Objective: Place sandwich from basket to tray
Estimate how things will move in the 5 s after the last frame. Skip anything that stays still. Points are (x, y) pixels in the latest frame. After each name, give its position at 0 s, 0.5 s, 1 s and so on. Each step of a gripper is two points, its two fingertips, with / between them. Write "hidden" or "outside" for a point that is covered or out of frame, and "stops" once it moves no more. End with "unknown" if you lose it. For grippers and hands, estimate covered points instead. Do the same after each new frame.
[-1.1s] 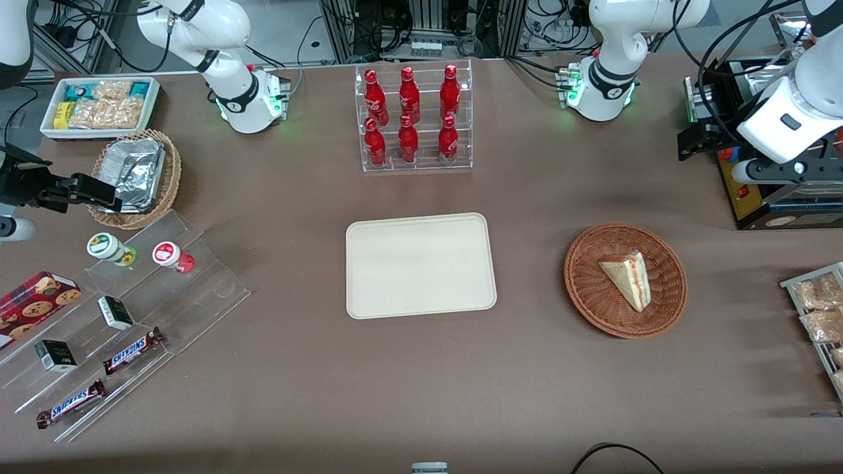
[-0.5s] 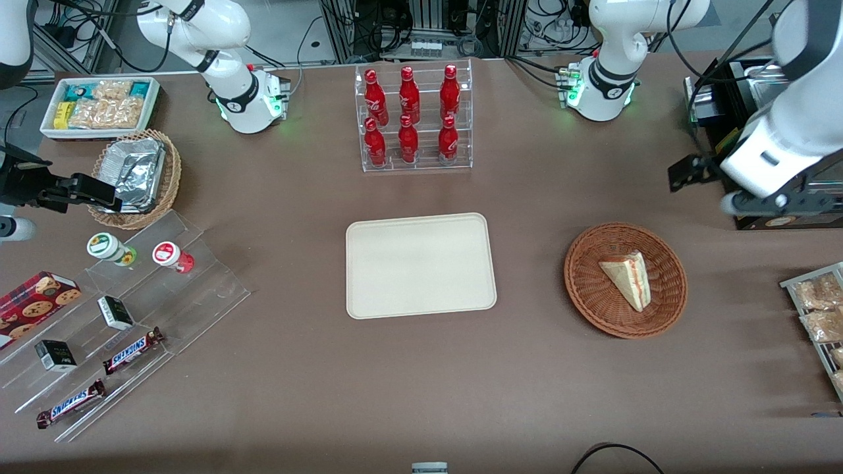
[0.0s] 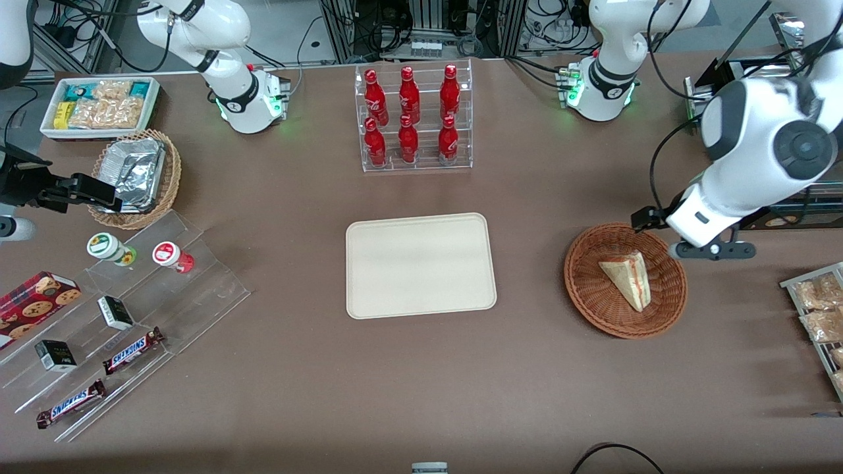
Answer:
wrapped triangular sandwich: (628, 279) (628, 279) (628, 279) (628, 279) (628, 279) (606, 276) (573, 270) (506, 265) (445, 263) (426, 264) (427, 266)
gripper: (639, 229)/(683, 229) (623, 250)/(663, 247) (625, 265)/(657, 249) (621, 270)/(651, 253) (616, 274)/(642, 258) (627, 265)/(636, 260) (583, 255)/(590, 253) (496, 239)/(502, 238) (430, 243)/(436, 242) (421, 248)/(427, 247) (412, 256)/(436, 250)

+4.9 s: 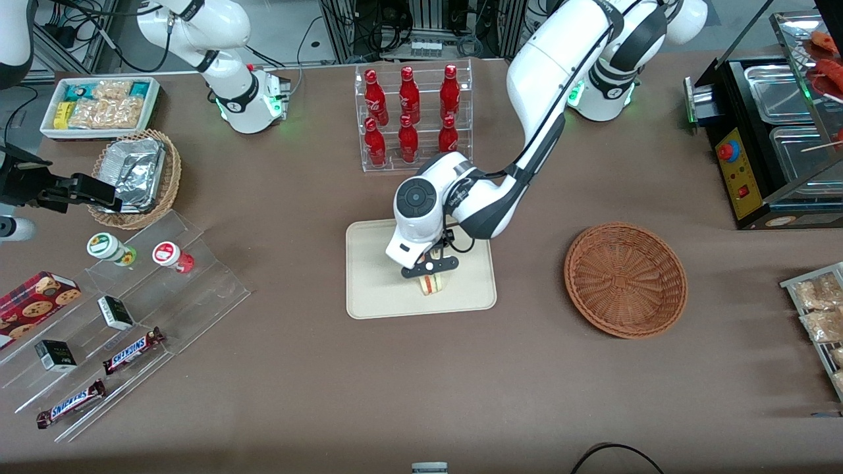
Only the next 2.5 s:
gripper: (417, 254)/(434, 250) (409, 251)/(447, 243) (470, 260)/(513, 253) (537, 258)/(583, 255) (606, 227)/(655, 227) (676, 193)/(728, 192)

